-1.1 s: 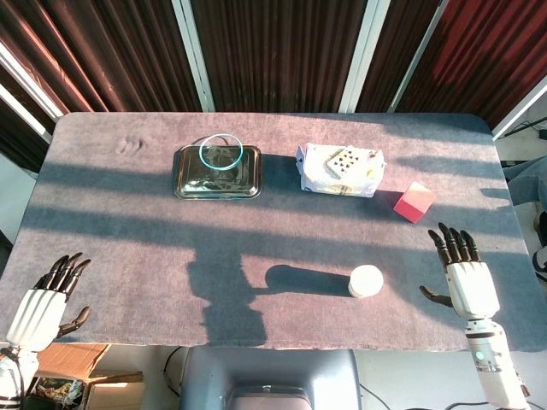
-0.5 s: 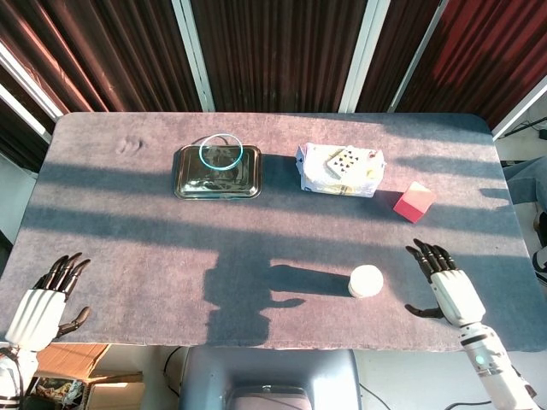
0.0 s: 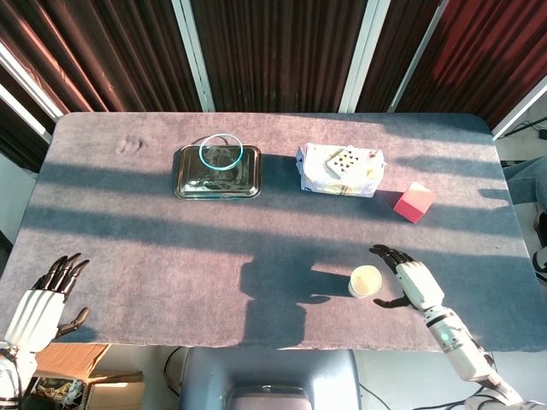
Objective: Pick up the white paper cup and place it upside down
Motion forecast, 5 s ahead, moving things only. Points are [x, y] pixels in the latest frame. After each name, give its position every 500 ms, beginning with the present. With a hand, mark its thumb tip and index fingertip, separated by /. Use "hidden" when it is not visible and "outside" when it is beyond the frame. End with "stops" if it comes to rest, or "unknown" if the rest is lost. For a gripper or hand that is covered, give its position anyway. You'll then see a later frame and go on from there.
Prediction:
white paper cup: [365, 282] [362, 275] [363, 268] [363, 265] [360, 263] [361, 264] [362, 258] [373, 245] [372, 243] [375, 243] [368, 252]
right robot hand: [374, 301]/[370, 249] [362, 289]/[362, 258] [366, 280]/[362, 253] [369, 273]/[356, 245] [371, 273]/[349, 232] [375, 275]/[362, 243] [376, 266]/[367, 239] [396, 246]/[396, 227] [391, 244]/[373, 223] [397, 243]/[377, 213] [384, 246]/[371, 219]

